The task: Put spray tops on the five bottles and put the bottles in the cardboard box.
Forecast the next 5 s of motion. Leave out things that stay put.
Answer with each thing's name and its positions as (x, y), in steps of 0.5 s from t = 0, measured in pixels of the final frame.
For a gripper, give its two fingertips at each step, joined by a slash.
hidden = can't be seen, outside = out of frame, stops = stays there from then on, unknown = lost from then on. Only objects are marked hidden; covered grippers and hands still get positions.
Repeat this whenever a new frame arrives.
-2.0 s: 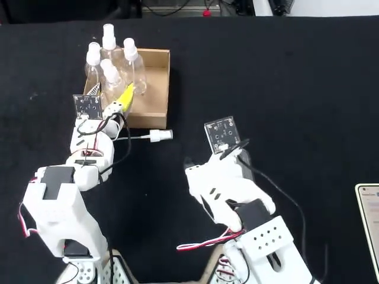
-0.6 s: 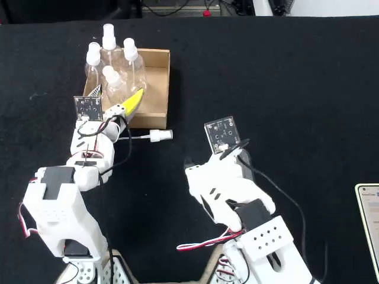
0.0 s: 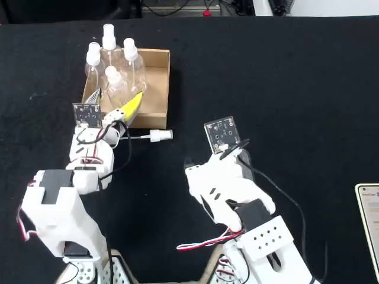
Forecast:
clear plastic bottle: (242, 173) (242, 173) (242, 173) (242, 173) hidden hidden (234, 174) (215, 176) (196, 180) (177, 185) (169, 187)
left gripper: (100, 88)/(143, 92) (90, 101)/(134, 101) (81, 117)/(127, 113) (79, 141)/(124, 137) (80, 144)/(118, 145) (79, 144)/(118, 145) (79, 144)/(118, 144) (79, 144)/(118, 144) (75, 144)/(115, 143) (71, 144)/(111, 141) (72, 145)/(111, 143)
right gripper: (187, 157)/(197, 161) (187, 157)/(197, 161) (188, 156)/(197, 160) (194, 148)/(203, 153) (211, 129)/(222, 133) (229, 143)/(241, 144) (231, 154)/(243, 153) (209, 162)/(220, 159) (185, 157)/(196, 152) (162, 149)/(173, 143) (152, 144)/(166, 138)

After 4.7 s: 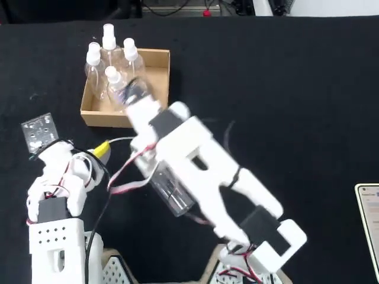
white spray top with tube: (147, 137) (147, 137) (147, 137) (147, 137) (147, 137) (149, 133) (185, 126) (232, 134) (245, 149) (243, 151) (254, 130)
left gripper: (69, 144)/(109, 141) (74, 145)/(113, 144) (80, 147)/(116, 147) (78, 146)/(117, 144) stops
right gripper: (152, 146)/(163, 140) (151, 142)/(167, 137) (150, 139)/(171, 135) (151, 139)/(175, 136) (149, 138)/(173, 135) (160, 134)/(172, 134) (198, 127)/(210, 127) (246, 130)/(258, 127) (255, 140)/(265, 133) (251, 143)/(262, 139) (249, 122)/(262, 121)

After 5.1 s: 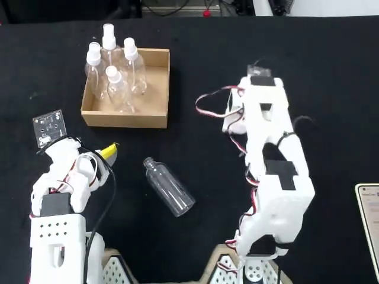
clear plastic bottle: (169, 187) (169, 187) (169, 187) (169, 187) (169, 187) (169, 187) (169, 187) (169, 187) (168, 188) (163, 192) (158, 196)
white spray top with tube: (257, 125) (256, 111) (256, 111) (252, 108) (253, 119) (242, 136) (233, 151) stops
left gripper: (78, 144)/(116, 143) (79, 144)/(117, 144) (78, 144)/(116, 144) (78, 144)/(116, 144) (78, 145)/(116, 145) (85, 150)/(123, 149) (106, 162)/(144, 161) (128, 168)/(167, 166) (139, 168)/(171, 164) (150, 174)/(157, 177) (161, 181)/(143, 189)
right gripper: (249, 117)/(262, 117) (247, 98)/(261, 99) (250, 97)/(265, 99) (248, 95)/(262, 96) (247, 109)/(261, 109) (235, 123)/(249, 123) (225, 136)/(240, 134) stops

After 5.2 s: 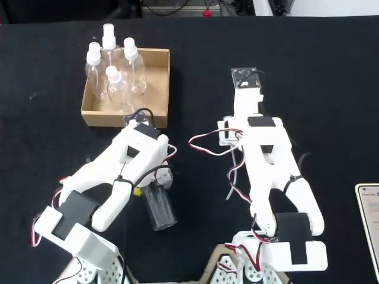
clear plastic bottle: (156, 198) (138, 193) (120, 189) (114, 188) (116, 188) (116, 184) (113, 176) (111, 169) (128, 163) (151, 161) (163, 163)
white spray top with tube: (233, 151) (233, 151) (233, 151) (233, 151) (233, 151) (234, 144) (235, 133) (236, 121) (240, 105) (242, 91) (240, 89)
left gripper: (166, 183)/(138, 194) (140, 179)/(137, 187) (114, 174)/(136, 181) (105, 171)/(135, 176) (108, 169)/(136, 174) (108, 164)/(136, 169) (105, 156)/(136, 162) (103, 149)/(135, 154) (124, 140)/(157, 151) (150, 134)/(181, 151) (164, 138)/(192, 157)
right gripper: (226, 137)/(240, 135) (226, 137)/(241, 135) (226, 137)/(241, 135) (226, 137)/(241, 135) (226, 137)/(241, 135) (227, 128)/(242, 127) (229, 114)/(244, 114) (231, 100)/(246, 101) (236, 80)/(252, 83) (241, 64)/(258, 70) (242, 61)/(259, 70)

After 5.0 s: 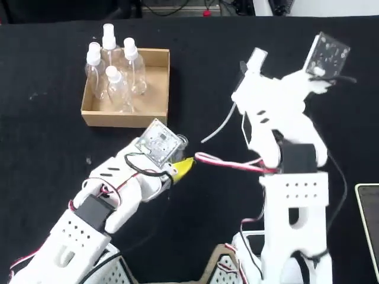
clear plastic bottle: (165, 163) (169, 166) (172, 168) (173, 169) (173, 169) (175, 166) (177, 161) (176, 159) (173, 156) (169, 150) (165, 146)
white spray top with tube: (240, 89) (234, 93) (231, 96) (227, 98) (212, 110) (204, 121) (200, 132) (194, 138) (189, 136) (183, 129) (177, 122)
left gripper: (166, 139)/(194, 158) (171, 142)/(199, 162) (175, 145)/(202, 166) (175, 146)/(202, 168) (175, 146)/(202, 168) (178, 141)/(205, 164) (183, 134)/(208, 158) (183, 131)/(208, 153) (182, 128)/(208, 148) (177, 120)/(205, 139) (169, 113)/(199, 130)
right gripper: (242, 62)/(259, 70) (237, 65)/(254, 74) (233, 67)/(251, 76) (228, 69)/(246, 78) (210, 82)/(227, 89) (200, 96)/(218, 101) (197, 110)/(216, 113) (191, 118)/(212, 120) (189, 122)/(212, 121) (189, 123)/(212, 119) (204, 116)/(222, 110)

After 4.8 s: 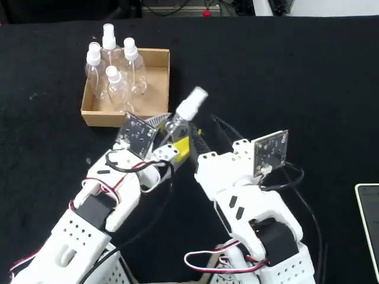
clear plastic bottle: (166, 145) (164, 147) (162, 152) (163, 153) (165, 155) (165, 156) (166, 156) (157, 149) (142, 135) (131, 120) (132, 105)
white spray top with tube: (179, 122) (175, 122) (170, 128) (170, 131) (172, 132) (172, 134) (172, 135) (161, 127) (143, 113) (129, 99) (130, 84)
left gripper: (171, 113)/(200, 131) (167, 112)/(198, 130) (162, 118)/(191, 138) (162, 120)/(189, 140) (162, 121)/(189, 142) (163, 122)/(190, 143) (163, 123)/(190, 144) (152, 116)/(182, 134) (133, 104)/(167, 116) (119, 90)/(154, 98) (120, 74)/(153, 82)
right gripper: (191, 122)/(211, 115) (219, 109)/(235, 104) (200, 102)/(212, 98) (188, 102)/(200, 97) (189, 106)/(200, 100) (186, 110)/(197, 105) (184, 114)/(195, 110) (188, 118)/(198, 114) (197, 120)/(206, 117) (202, 125)/(210, 122) (192, 137)/(201, 134)

